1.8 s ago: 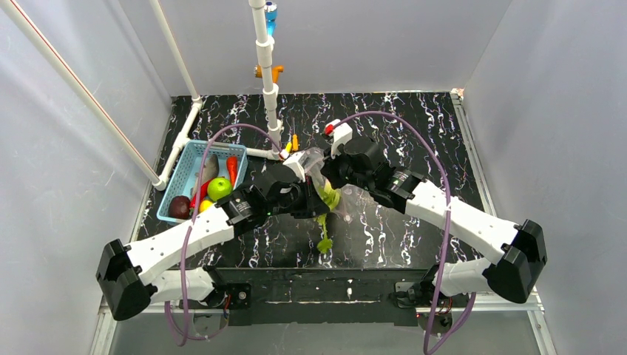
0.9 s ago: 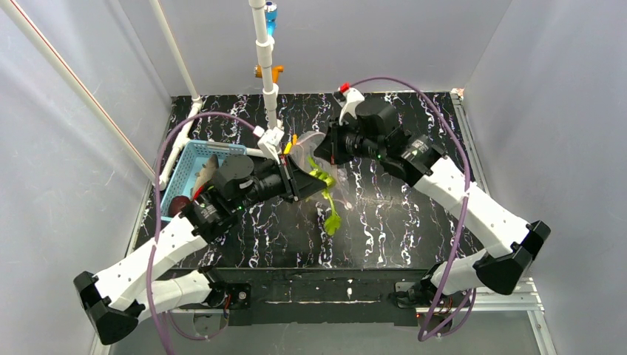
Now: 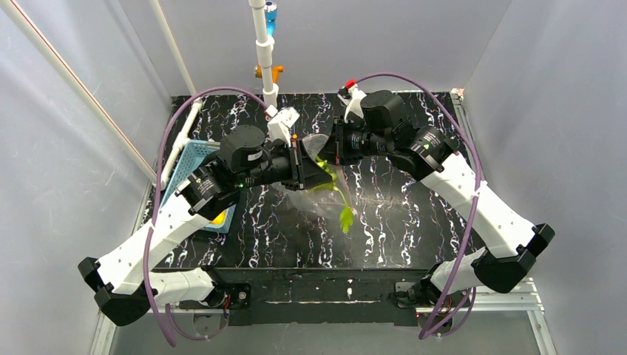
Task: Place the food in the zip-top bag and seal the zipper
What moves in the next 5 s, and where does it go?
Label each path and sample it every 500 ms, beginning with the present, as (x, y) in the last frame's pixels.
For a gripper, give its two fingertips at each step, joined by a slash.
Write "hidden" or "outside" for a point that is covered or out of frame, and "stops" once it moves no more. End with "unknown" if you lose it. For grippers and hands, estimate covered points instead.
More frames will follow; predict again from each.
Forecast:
clear zip-top bag: (315, 179) (331, 173) (327, 173) (326, 173) (325, 173) (326, 171) (327, 169) (329, 171) (320, 169) (317, 166) (314, 165)
robot's left gripper: (329, 178)/(330, 178) (340, 183)/(341, 183) (324, 176)/(324, 176) (332, 170)/(333, 170) (325, 189)/(325, 189) (313, 171)/(328, 170) (305, 176)/(314, 177) (317, 172)/(317, 172) (311, 166)/(311, 166) (306, 162)/(306, 162) (305, 161)/(305, 161)
robot's right gripper: (317, 158)/(317, 158) (321, 154)/(321, 154) (325, 154)/(325, 154) (323, 149)/(323, 149) (326, 158)/(326, 158) (323, 153)/(323, 153) (323, 152)/(323, 152) (325, 154)/(326, 155) (347, 170)/(363, 160) (343, 223)/(355, 201) (332, 208)/(337, 201)

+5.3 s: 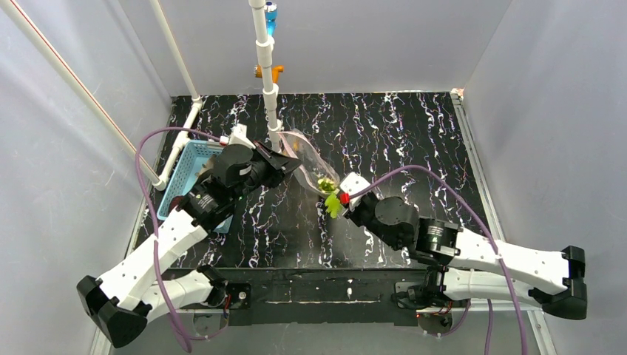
clear zip-top bag: (310, 165) (317, 191) (312, 194) (312, 185) (308, 181) (310, 190) (314, 194) (311, 193) (313, 193) (313, 193) (315, 187)
green celery stalk: (329, 190) (325, 193) (310, 200) (312, 192) (305, 188) (309, 201) (314, 204) (311, 203) (312, 203) (312, 203) (318, 194)
robot's left gripper: (299, 161)/(299, 161) (288, 174)/(288, 174) (287, 168)/(287, 168) (300, 162)/(300, 162) (288, 181)/(288, 181) (275, 186)/(290, 175) (289, 182)/(295, 173) (295, 174)/(295, 174) (298, 174)/(298, 174) (299, 175)/(299, 175) (296, 166)/(296, 166)
robot's right gripper: (340, 194)/(341, 192) (333, 183)/(334, 181) (337, 184)/(338, 182) (336, 179)/(337, 177) (332, 180)/(334, 178) (328, 177)/(329, 175) (327, 178)/(329, 176) (321, 181)/(345, 156) (297, 163)/(319, 144) (302, 163)/(310, 156) (313, 143)/(313, 143)

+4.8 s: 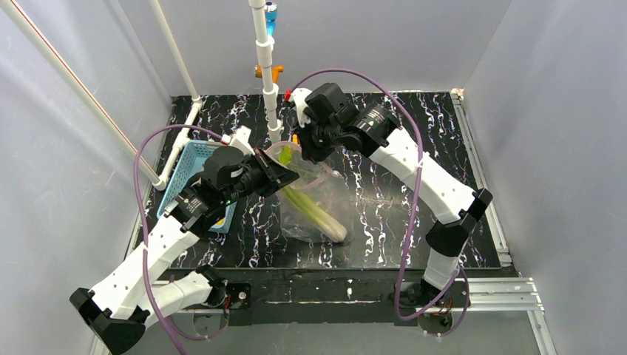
clear zip-top bag: (311, 193) (323, 178) (310, 172) (324, 171) (339, 170) (345, 173) (339, 176) (336, 177) stops
green celery stalk: (311, 203) (329, 179) (308, 178) (322, 178) (335, 177) (341, 180) (335, 183) stops
green apple: hidden hidden hidden hidden hidden (219, 188) (220, 190) (220, 191) (217, 191) (218, 179) (237, 154)
robot's left gripper: (297, 175)/(297, 175) (297, 181)/(297, 181) (295, 177)/(297, 175) (266, 178)/(283, 175) (227, 181)/(257, 178) (198, 181)/(225, 173) (203, 193)/(228, 186) (208, 189)/(231, 181) (209, 194)/(229, 187) (198, 178)/(218, 169) (240, 149)/(254, 144)
robot's right gripper: (304, 156)/(304, 156) (321, 139)/(321, 139) (316, 138)/(316, 138) (327, 138)/(327, 138) (351, 140)/(351, 140) (351, 145)/(351, 145) (348, 146)/(348, 146) (345, 145)/(345, 145) (341, 146)/(341, 146) stops

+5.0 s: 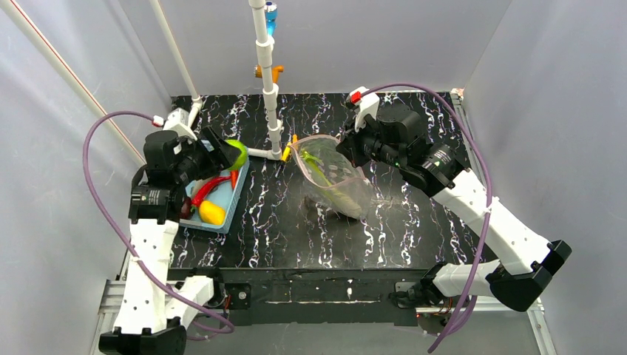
green apple: (232, 154) (312, 159) (333, 171) (338, 183) (347, 197) (351, 202) stops
robot's left gripper: (223, 156)/(241, 149) (302, 155)/(309, 161) (320, 167)/(336, 173) (320, 166)/(340, 176) (312, 164)/(336, 178) (254, 160)/(282, 178) (211, 179)/(245, 186) (189, 204)/(217, 190) (205, 217)/(222, 198) (211, 227)/(224, 212) (204, 211)/(215, 197)

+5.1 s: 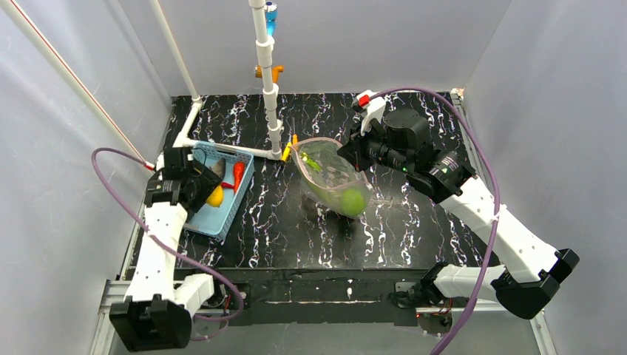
yellow mango: (213, 193) (278, 153) (322, 147) (327, 165) (340, 197) stops
robot's left gripper: (207, 197)/(219, 183) (280, 161)/(286, 161) (325, 155)/(333, 154) (319, 149)/(336, 147) (306, 151)/(327, 154) (246, 154)/(274, 162) (216, 179)/(249, 178) (207, 193)/(237, 182) (200, 205)/(216, 181) (196, 213)/(200, 186) (197, 203)/(198, 184)

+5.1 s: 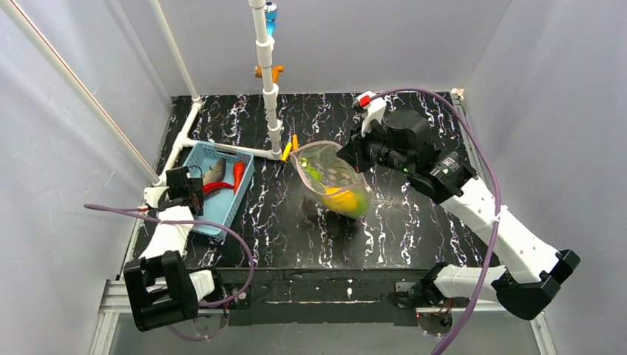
clear zip-top bag: (332, 179) (331, 179) (331, 179) (331, 179) (331, 180) (331, 180) (331, 180) (330, 181) (328, 184) (328, 189) (327, 191)
green celery stalk: (328, 185) (327, 185) (327, 185) (327, 185) (327, 185) (327, 187) (327, 188) (325, 189) (324, 192) (322, 197) (319, 203)
red chili pepper: (213, 189) (212, 178) (228, 147) (272, 140) (326, 158) (331, 174) (324, 185) (318, 187) (315, 189) (319, 197) (324, 202)
robot's left gripper: (198, 202)/(198, 185) (194, 191)/(195, 185) (215, 138)/(218, 135) (285, 143)/(287, 148) (314, 147)/(318, 147) (313, 166)/(318, 163) (307, 165)/(328, 163) (279, 162)/(307, 180) (272, 182)/(286, 212) (299, 167)/(304, 188) (301, 178)/(301, 178)
robot's right gripper: (338, 152)/(338, 152) (337, 152)/(337, 152) (337, 152)/(337, 152) (336, 153)/(336, 153) (335, 154)/(335, 154) (335, 154)/(335, 154) (335, 154)/(335, 154) (334, 156)/(334, 156) (332, 160)/(332, 160) (329, 165)/(329, 165) (327, 166)/(338, 154)

